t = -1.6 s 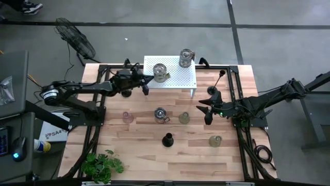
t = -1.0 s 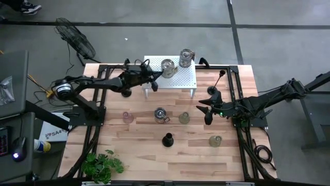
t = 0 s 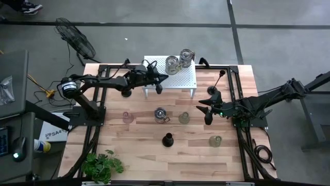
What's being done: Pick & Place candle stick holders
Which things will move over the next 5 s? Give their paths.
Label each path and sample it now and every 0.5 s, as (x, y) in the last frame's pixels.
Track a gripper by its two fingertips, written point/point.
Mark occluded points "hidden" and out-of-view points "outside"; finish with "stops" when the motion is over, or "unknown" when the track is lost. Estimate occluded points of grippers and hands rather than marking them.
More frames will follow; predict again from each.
glass candle jar with yellow tag: (172, 66) (172, 66) (172, 66) (172, 65) (172, 64) (172, 62) (171, 61) (170, 59) (170, 59) (166, 64) (163, 69)
glass candle jar with dark tag: (186, 58) (186, 58) (186, 58) (186, 58) (186, 58) (186, 58) (186, 58) (186, 58) (186, 58) (181, 65) (178, 70)
white perforated shelf: (170, 73) (170, 73) (170, 73) (170, 73) (170, 73) (170, 73) (170, 73) (170, 73) (170, 73) (163, 81) (162, 83)
robot's left gripper: (168, 76)/(168, 76) (171, 80)/(171, 80) (173, 77)/(173, 77) (174, 73)/(174, 73) (173, 71)/(173, 71) (172, 69)/(172, 69) (170, 66)/(170, 66) (170, 69)/(170, 69) (164, 78)/(164, 78) (151, 96)/(151, 96) (150, 93)/(150, 93)

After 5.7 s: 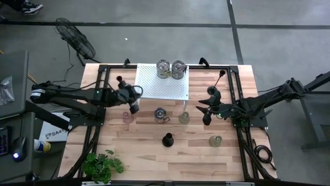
glass candle jar with yellow tag: (163, 69) (163, 69) (163, 69) (164, 69) (165, 68) (165, 67) (165, 67) (165, 67) (164, 64) (164, 61) (164, 60)
glass candle jar with dark tag: (178, 70) (178, 70) (178, 70) (179, 70) (180, 69) (180, 69) (180, 69) (180, 68) (179, 65) (179, 63) (179, 61)
white perforated shelf: (162, 83) (162, 83) (162, 83) (162, 83) (163, 81) (163, 81) (163, 81) (163, 80) (163, 78) (163, 75) (164, 74)
robot's left gripper: (140, 94)/(140, 94) (133, 102)/(133, 102) (136, 105)/(136, 105) (139, 99)/(139, 99) (143, 99)/(143, 99) (144, 99)/(144, 99) (144, 99)/(144, 99) (144, 99)/(144, 99) (142, 96)/(142, 96) (142, 91)/(142, 91) (143, 90)/(143, 90)
robot's right gripper: (196, 106)/(198, 102) (196, 107)/(198, 102) (196, 107)/(198, 102) (196, 106)/(198, 102) (194, 109)/(196, 104) (186, 108)/(187, 106) (185, 104)/(185, 104) (185, 101)/(185, 101) (186, 96)/(186, 96) (186, 94)/(186, 94) (187, 91)/(187, 91)

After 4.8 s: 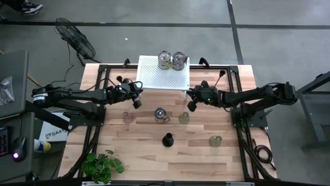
robot's left gripper: (143, 90)/(143, 90) (143, 90)/(143, 90) (143, 90)/(143, 90) (142, 90)/(142, 90) (143, 101)/(143, 101) (146, 111)/(145, 117) (152, 110)/(152, 120) (156, 110)/(156, 121) (155, 109)/(156, 122) (156, 108)/(156, 121) (159, 110)/(158, 123)
robot's right gripper: (186, 92)/(186, 92) (187, 90)/(187, 90) (187, 90)/(187, 90) (190, 92)/(190, 92) (197, 99)/(197, 99) (200, 101)/(200, 101) stops

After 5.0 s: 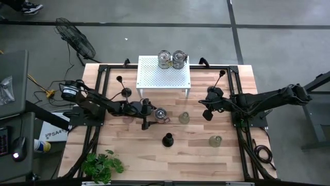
glass candle jar with pink tag: (161, 115) (162, 116) (162, 116) (162, 116) (160, 114) (156, 99) (152, 81) (149, 69) (148, 61) (148, 56) (148, 59)
robot's left gripper: (159, 110)/(158, 123) (163, 111)/(162, 124) (165, 111)/(165, 124) (165, 111)/(164, 123) (163, 110)/(163, 121) (156, 101)/(157, 113) (152, 75)/(156, 88) (150, 64)/(153, 75) (147, 55)/(151, 65) (149, 51)/(152, 62) (149, 54)/(152, 64)
robot's right gripper: (201, 102)/(201, 102) (201, 102)/(201, 102) (201, 102)/(201, 102) (201, 102)/(201, 102) (201, 103)/(201, 103) (201, 103)/(201, 103) (201, 101)/(201, 101) (201, 98)/(201, 98) (201, 97)/(201, 97) (202, 93)/(202, 93) (203, 92)/(203, 92)

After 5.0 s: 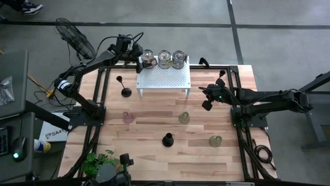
robot's left gripper: (149, 54)/(152, 64) (149, 54)/(152, 64) (150, 55)/(152, 65) (151, 55)/(153, 65) (150, 56)/(153, 65) (150, 56)/(153, 66) (150, 54)/(152, 65) (149, 51)/(152, 63) (148, 49)/(151, 61) (147, 49)/(151, 60) (143, 49)/(146, 61)

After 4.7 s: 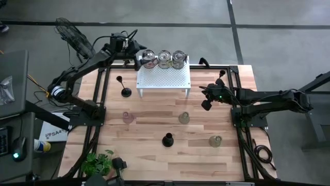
tall thin black candlestick holder: (216, 84) (216, 84) (216, 84) (216, 84) (216, 84) (216, 84) (216, 84) (216, 84) (215, 82) (213, 76) (212, 69)
robot's left gripper: (147, 49)/(150, 60) (140, 51)/(143, 63) (141, 59)/(144, 73) (140, 61)/(143, 75) (140, 62)/(143, 75) (140, 62)/(143, 76) (140, 62)/(143, 76) (140, 63)/(143, 76) (140, 63)/(143, 76) (138, 63)/(141, 76) (136, 63)/(140, 76)
robot's right gripper: (202, 92)/(202, 92) (203, 90)/(203, 90) (211, 81)/(216, 77) (219, 88)/(224, 85) (215, 86)/(221, 84) (215, 82)/(220, 80) (215, 79)/(221, 78) (217, 77)/(220, 77) (217, 76)/(218, 76) (215, 69)/(215, 69) (211, 61)/(211, 61)

